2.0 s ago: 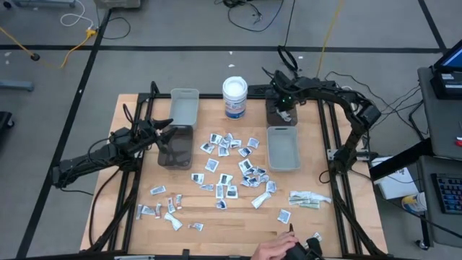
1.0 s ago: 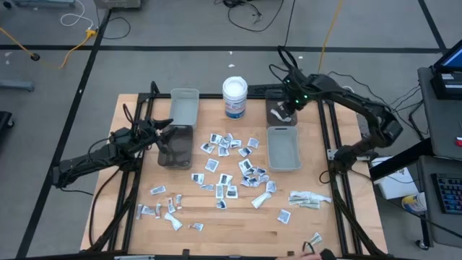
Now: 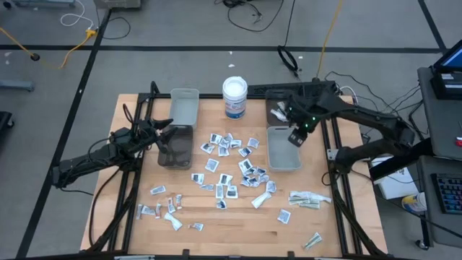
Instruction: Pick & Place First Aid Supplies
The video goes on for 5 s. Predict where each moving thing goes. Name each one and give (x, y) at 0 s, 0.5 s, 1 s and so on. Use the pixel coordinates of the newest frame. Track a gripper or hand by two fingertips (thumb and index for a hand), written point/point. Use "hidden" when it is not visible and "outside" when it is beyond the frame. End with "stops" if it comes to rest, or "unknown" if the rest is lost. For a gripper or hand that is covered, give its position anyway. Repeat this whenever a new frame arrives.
robot's right gripper: (298, 136)/(301, 131) (303, 158)/(306, 153) (302, 185)/(302, 179) (306, 213)/(304, 208) (313, 239)/(310, 234) (318, 245)/(316, 240) (315, 246)/(312, 241) (313, 248)/(311, 243) (312, 241)/(312, 241) (310, 223)/(310, 223) (298, 202)/(298, 202)

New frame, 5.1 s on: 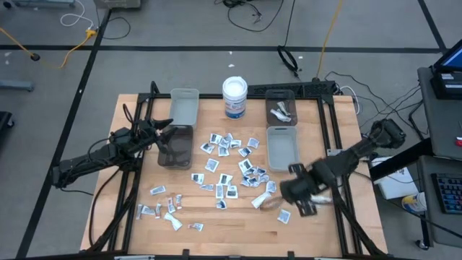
green-striped bandage packet: hidden hidden (299, 121) (296, 117) (290, 107) (286, 108) (284, 111) stops
human hand: outside outside outside (300, 259)/(310, 254) (293, 247)/(303, 235) (286, 240)/(296, 227) (287, 244)/(297, 231) (292, 252)/(303, 240) (296, 259)/(308, 248) outside outside
robot's right gripper: (294, 194)/(294, 194) (286, 153)/(286, 153) (301, 121)/(301, 121) (300, 116)/(300, 116) (290, 102)/(290, 102) (287, 105)/(287, 105) (285, 108)/(286, 107) (282, 108)/(287, 103) (291, 107)/(296, 102) (302, 110)/(307, 106) (301, 128)/(305, 122)

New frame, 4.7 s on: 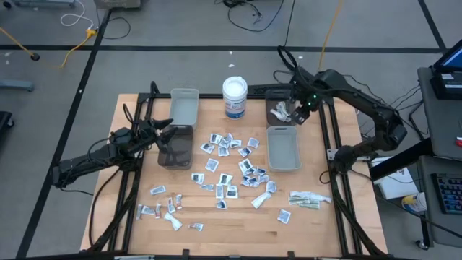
robot's right gripper: (302, 114)/(306, 109) (304, 141)/(308, 135) (311, 175)/(314, 169) (318, 200)/(320, 193) (320, 207)/(322, 200) (323, 207)/(325, 201) (320, 203)/(322, 198) (323, 201)/(323, 201) (325, 196)/(325, 196) (326, 185)/(326, 185) (310, 156)/(310, 156)

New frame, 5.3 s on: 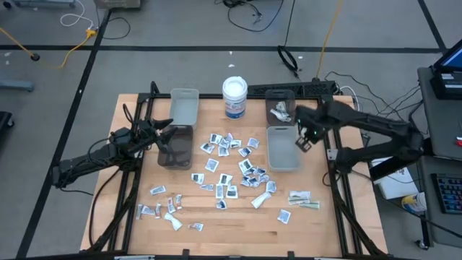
white bandage packet: (306, 133) (298, 123) (291, 116) (284, 109) stops
human hand: outside outside outside (281, 247)/(292, 233) (277, 246)/(286, 233) (279, 249)/(289, 236) (288, 257)/(299, 246) (297, 259)/(308, 256) outside outside outside
robot's right gripper: (313, 136)/(313, 136) (311, 125)/(311, 125) (297, 109)/(297, 109) (287, 101)/(287, 101) (286, 109)/(286, 109) (283, 109)/(287, 106) (284, 105)/(288, 99) (291, 114)/(294, 108) (301, 142)/(304, 135) (312, 175)/(315, 168) (316, 197)/(319, 189)

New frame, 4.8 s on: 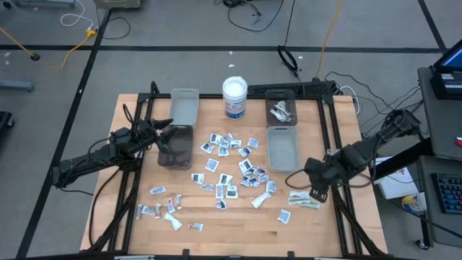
green-striped bandage packet: (309, 204) (309, 204) (309, 204) (309, 204) (309, 204) (310, 203) (313, 198) (316, 194) (318, 189) (319, 184) hidden
robot's right gripper: (313, 188)/(316, 181) (316, 205)/(319, 197) (313, 207)/(315, 199) (312, 208)/(314, 200) (313, 207)/(314, 202) (317, 208)/(317, 208) (316, 209)/(316, 208) (317, 201)/(317, 201) (327, 189)/(327, 189) (323, 180)/(323, 180) (310, 150)/(310, 150)

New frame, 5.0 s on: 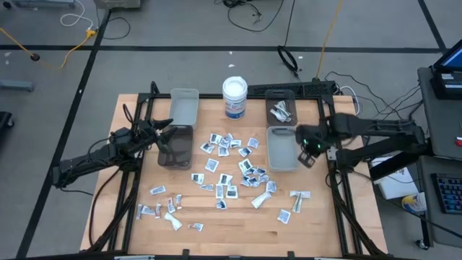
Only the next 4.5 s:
green-striped bandage packet: hidden (306, 123) hidden hidden hidden (284, 114) (282, 116) stops
human hand: outside outside (307, 259)/(323, 257) (298, 253)/(312, 248) (289, 248)/(301, 240) (279, 242)/(289, 231) (290, 251)/(301, 240) outside outside outside
robot's right gripper: (310, 150)/(310, 150) (315, 130)/(315, 130) (309, 117)/(309, 117) (296, 102)/(296, 102) (291, 106)/(292, 106) (288, 111)/(289, 110) (286, 108)/(291, 104) (299, 114)/(304, 109) (307, 132)/(311, 127) (305, 158)/(308, 154)

